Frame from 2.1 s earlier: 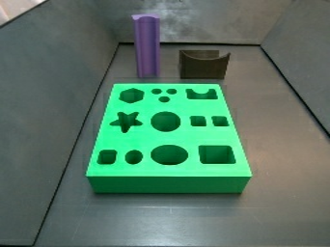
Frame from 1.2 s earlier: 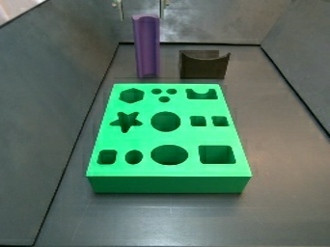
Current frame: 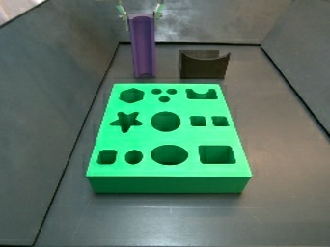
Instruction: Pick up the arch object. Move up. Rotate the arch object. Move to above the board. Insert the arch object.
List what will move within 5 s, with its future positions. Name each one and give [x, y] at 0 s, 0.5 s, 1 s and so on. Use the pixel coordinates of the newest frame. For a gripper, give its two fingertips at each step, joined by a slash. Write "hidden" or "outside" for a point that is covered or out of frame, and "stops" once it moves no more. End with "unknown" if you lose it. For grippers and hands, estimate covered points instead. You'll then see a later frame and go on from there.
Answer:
purple arch peg: [143, 46] [144, 47] [144, 39] [144, 28] [144, 19] [144, 11] [143, 7] stops
gripper: [151, 30]/[136, 31] [151, 30]/[136, 31] [152, 24]/[137, 25] [153, 4]/[137, 5] outside outside outside outside outside outside outside

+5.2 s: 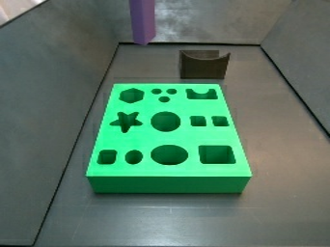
purple arch peg: [143, 7] [143, 7] [144, 7] [144, 13] [144, 24] [144, 35] [145, 46] stops
gripper: outside outside outside outside outside [137, 22]/[153, 22] [139, 31]/[154, 31] [139, 31]/[154, 31] [130, 31]/[163, 31] [127, 7]/[163, 7] [126, 5]/[161, 2]

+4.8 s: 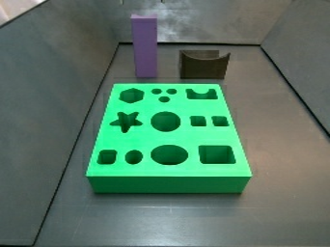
gripper: [126, 3]/[162, 2] [127, 6]/[160, 2] [130, 8]/[156, 1] [135, 9]/outside [142, 9]/outside [148, 9]/outside [154, 8]/[135, 0] [159, 7]/[130, 2] [161, 5]/[127, 3] [161, 5]/[126, 5] [161, 26]/[127, 25]

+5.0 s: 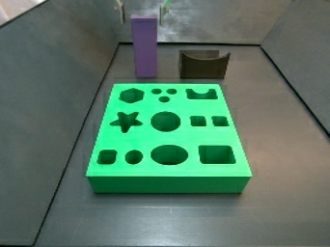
purple arch peg: [145, 46] [143, 45] [137, 24] [131, 13] [126, 2] hidden hidden [133, 0] [146, 0] [148, 0] [157, 6]
gripper: [161, 26]/[127, 25] [152, 33]/[137, 33] [146, 12]/[130, 12] outside outside outside outside outside outside outside outside

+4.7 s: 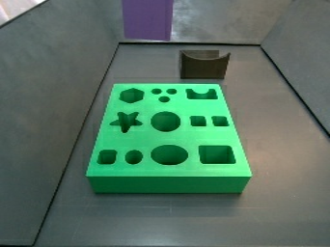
purple arch peg: [147, 0] [164, 10] [181, 26] [194, 38] [200, 43] [206, 45] [212, 46] [213, 51] [213, 55] stops
gripper: outside outside [202, 14]/[178, 15] [208, 19]/[184, 20] [212, 27]/[189, 27] [220, 29]/[198, 30] [226, 32]/[204, 33] [226, 39]/[204, 40] [224, 43]/[203, 44] [229, 43]/[208, 44] [228, 44]/[206, 44]

